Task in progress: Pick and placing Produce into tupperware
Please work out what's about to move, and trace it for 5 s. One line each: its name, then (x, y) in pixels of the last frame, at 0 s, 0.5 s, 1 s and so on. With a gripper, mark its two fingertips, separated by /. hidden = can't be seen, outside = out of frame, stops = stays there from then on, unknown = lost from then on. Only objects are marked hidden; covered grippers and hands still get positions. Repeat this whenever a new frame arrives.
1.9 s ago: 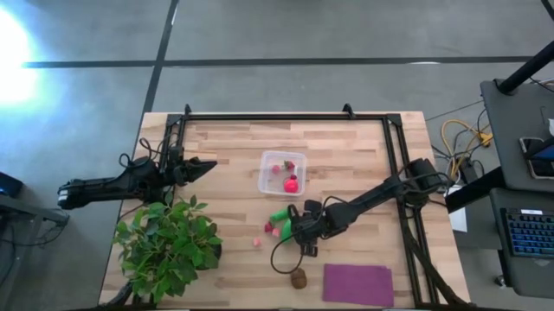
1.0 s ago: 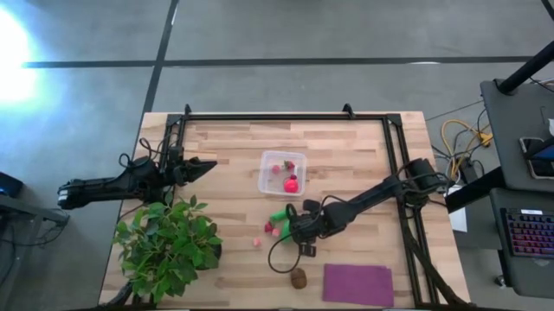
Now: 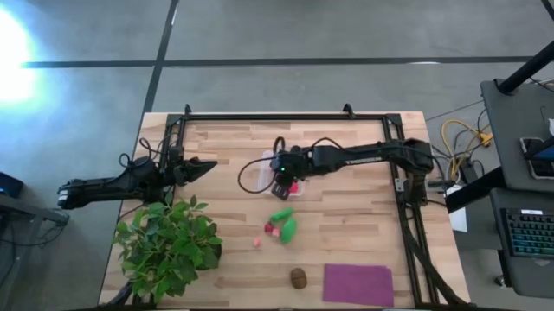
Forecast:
right gripper: (282, 176)/(285, 170) (287, 192)/(288, 182) (293, 216)/(292, 204) (301, 241)/(296, 228) (306, 263)/(299, 249) (307, 268)/(299, 254) (307, 273)/(299, 260) (307, 276)/(298, 263) (307, 279)/(296, 264) stops

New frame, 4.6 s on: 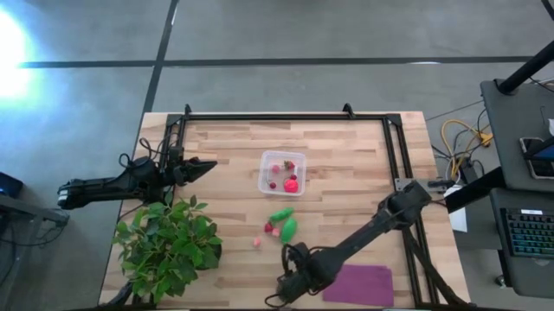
right gripper: (307, 282)/(293, 265) (307, 283)/(292, 266) (306, 283)/(290, 267) (306, 284)/(288, 268) (304, 283)/(291, 271) (299, 278)/(287, 267) (287, 216)/(288, 205) (278, 179)/(288, 168) (278, 181)/(289, 168) (279, 185)/(292, 168) (289, 213)/(307, 200)

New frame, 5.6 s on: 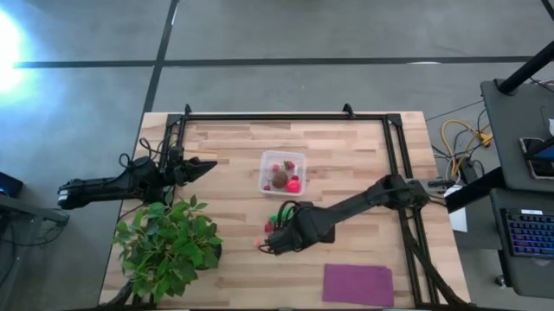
right gripper: (290, 232)/(314, 231) (286, 227)/(307, 234) (282, 223)/(303, 233) (280, 224)/(300, 232) (281, 222)/(298, 228) (282, 221)/(296, 225) (282, 213)/(294, 209) (281, 203)/(291, 191) (289, 210)/(292, 189) (290, 222)/(284, 202) (289, 225)/(282, 206)

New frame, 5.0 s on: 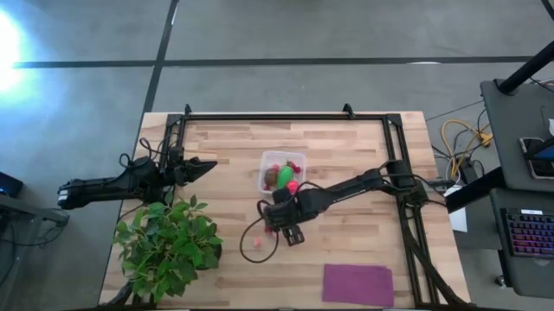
right gripper: (289, 225)/(282, 206) (288, 223)/(282, 205) (286, 220)/(282, 205) (285, 216)/(282, 205) (285, 212)/(282, 204) (283, 207)/(282, 198) (282, 202)/(282, 193) (286, 218)/(284, 201) (282, 219)/(281, 203) stops

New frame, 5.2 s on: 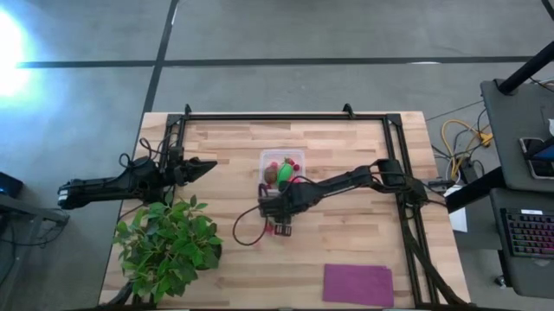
right gripper: (280, 216)/(280, 207) (273, 197)/(275, 188) (278, 165)/(281, 156) (277, 174)/(281, 161) (276, 220)/(275, 207) (271, 232)/(272, 218) (273, 235)/(273, 220) (272, 234)/(273, 221) (272, 232)/(273, 223) (273, 216)/(275, 208) (278, 211)/(280, 201)

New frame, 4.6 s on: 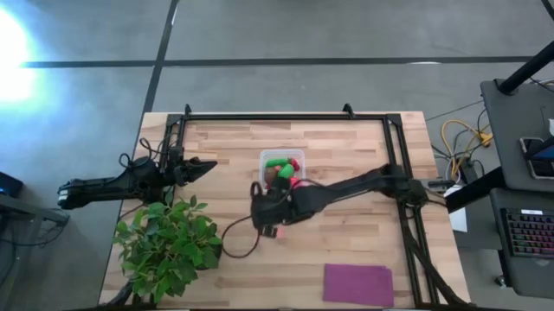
right gripper: (274, 211)/(275, 202) (279, 212)/(281, 201) (285, 212)/(287, 199) (284, 240)/(290, 228) (277, 239)/(285, 227) (274, 235)/(281, 224) (274, 237)/(281, 226) (275, 236)/(280, 228) (275, 234)/(279, 228) (275, 205)/(279, 199) (277, 175)/(283, 167)

